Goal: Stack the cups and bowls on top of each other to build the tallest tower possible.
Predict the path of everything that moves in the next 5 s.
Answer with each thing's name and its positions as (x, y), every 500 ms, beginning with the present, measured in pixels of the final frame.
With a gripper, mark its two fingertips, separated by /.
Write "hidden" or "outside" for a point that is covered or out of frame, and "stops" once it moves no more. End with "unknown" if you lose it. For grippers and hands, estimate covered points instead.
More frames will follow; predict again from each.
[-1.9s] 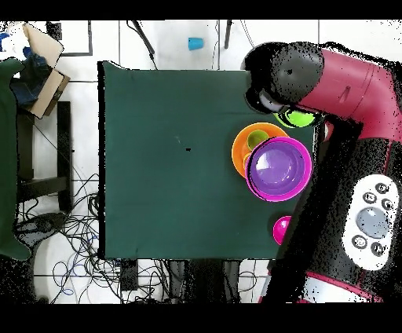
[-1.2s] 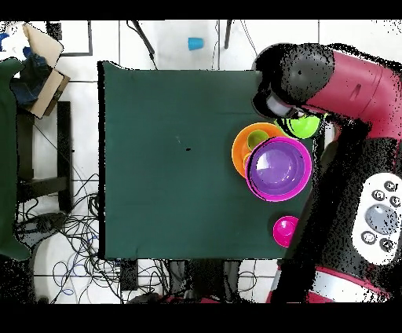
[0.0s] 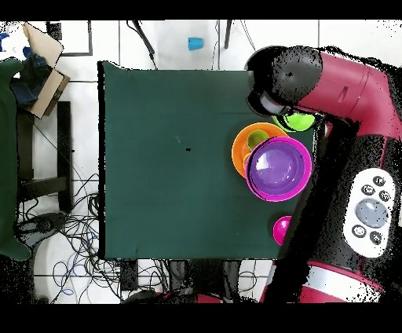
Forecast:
small lime green bowl: (296, 112) (293, 114) (280, 126) (273, 133) (271, 134) (268, 132) (266, 134) (270, 138) (274, 144) (274, 149) (273, 151)
gripper: (285, 95)/(285, 95) (283, 94)/(283, 94) (272, 107)/(272, 107) (262, 119)/(262, 119) (261, 118)/(261, 118) (258, 116)/(258, 116) (256, 116)/(256, 116) (261, 122)/(261, 122) (267, 125)/(267, 125) (264, 133)/(264, 133) (262, 136)/(262, 136)

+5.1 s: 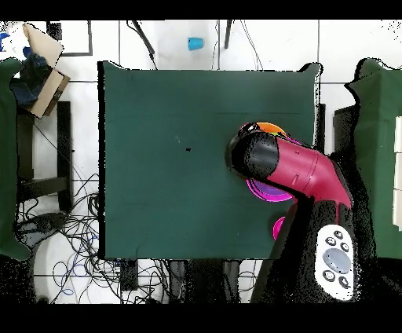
small lime green bowl: (273, 151) (275, 156) (278, 163) (278, 166) (278, 168) hidden hidden hidden hidden (278, 168) (278, 168)
gripper: (263, 137)/(263, 137) (266, 143)/(266, 143) (273, 147)/(273, 147) (271, 141)/(281, 151) (273, 142)/(283, 153) (274, 145)/(285, 157) (274, 139)/(285, 151) (254, 123)/(265, 136) (228, 116)/(240, 127) (205, 103)/(217, 113) (183, 104)/(194, 114)

